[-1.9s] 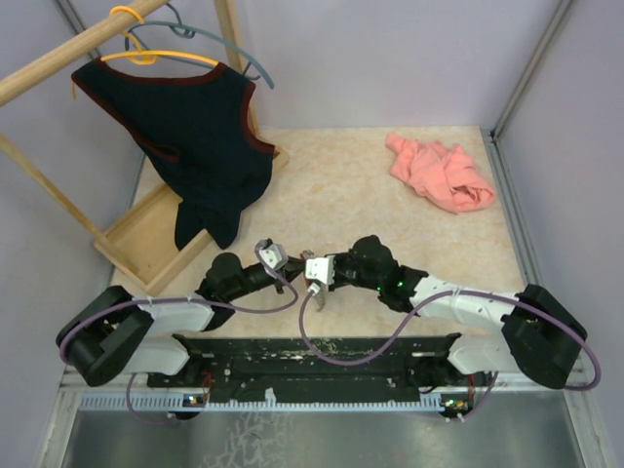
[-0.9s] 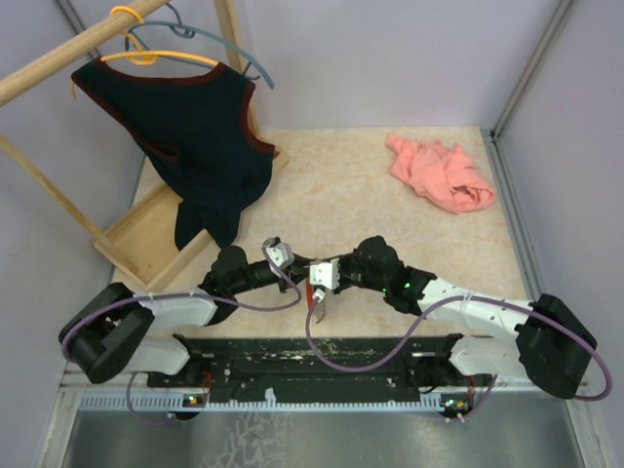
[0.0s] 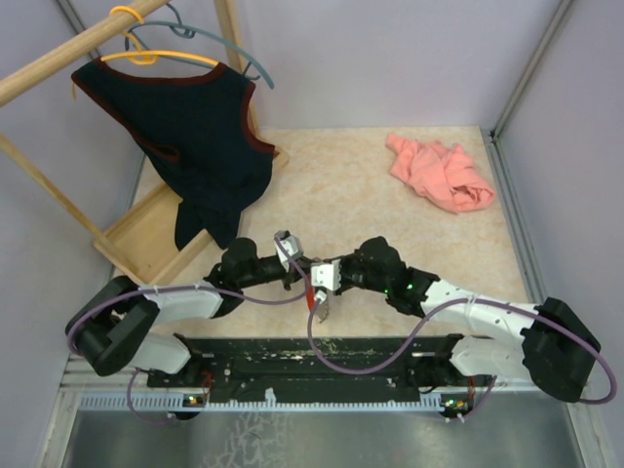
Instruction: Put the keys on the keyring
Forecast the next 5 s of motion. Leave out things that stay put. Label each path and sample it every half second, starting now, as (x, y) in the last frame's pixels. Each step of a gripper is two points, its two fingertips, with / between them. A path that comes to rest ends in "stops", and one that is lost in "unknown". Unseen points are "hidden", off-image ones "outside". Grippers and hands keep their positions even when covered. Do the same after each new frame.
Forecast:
metal keyring with red handle: (317, 290) (318, 284) (315, 284) (315, 281) (314, 275) stops
robot's left gripper: (320, 265)/(320, 265) (316, 257)/(316, 257) stops

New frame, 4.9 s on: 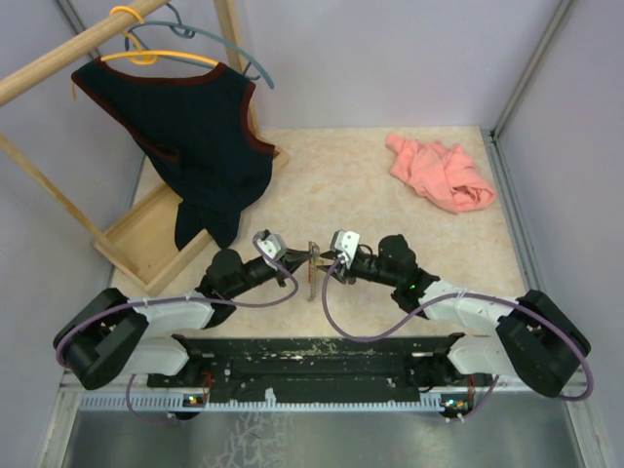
metal keyring with red handle: (312, 271) (311, 273) (309, 272) (313, 274) (317, 279) (320, 281) (321, 283) (321, 282) (320, 281) (319, 282) (323, 271)
key with red tag: hidden hidden hidden hidden hidden (304, 260) hidden hidden hidden hidden (313, 243)
robot's right gripper: (317, 264)/(320, 255) (315, 263)/(318, 255) (312, 266)/(314, 259) (318, 261)/(319, 260) (320, 254)/(320, 253) (321, 256)/(321, 256) (320, 257)/(320, 256) (320, 257)/(320, 256) (322, 255)/(323, 254) (325, 260)/(326, 259) (331, 245)/(332, 245)

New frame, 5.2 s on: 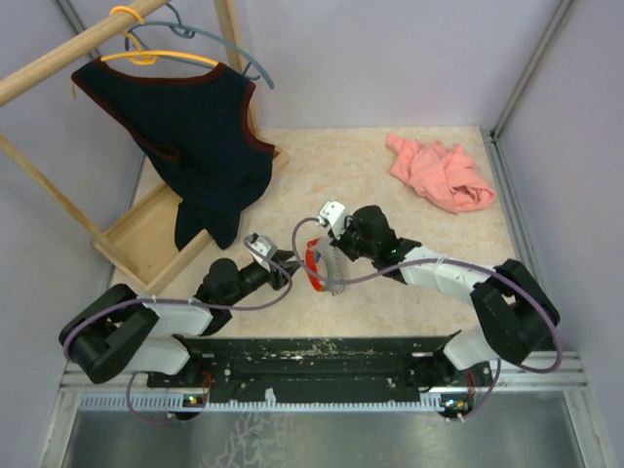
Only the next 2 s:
key with red tag: (313, 243) (331, 235) stops
robot's left gripper: (295, 252)/(303, 259) (261, 241)/(280, 246) (226, 248)/(254, 246) (214, 257)/(242, 252) (214, 261)/(243, 254)
robot's right gripper: (337, 240)/(337, 240) (365, 246)/(370, 243) (379, 235)/(399, 233) (406, 239)/(438, 245) (409, 240)/(441, 246)

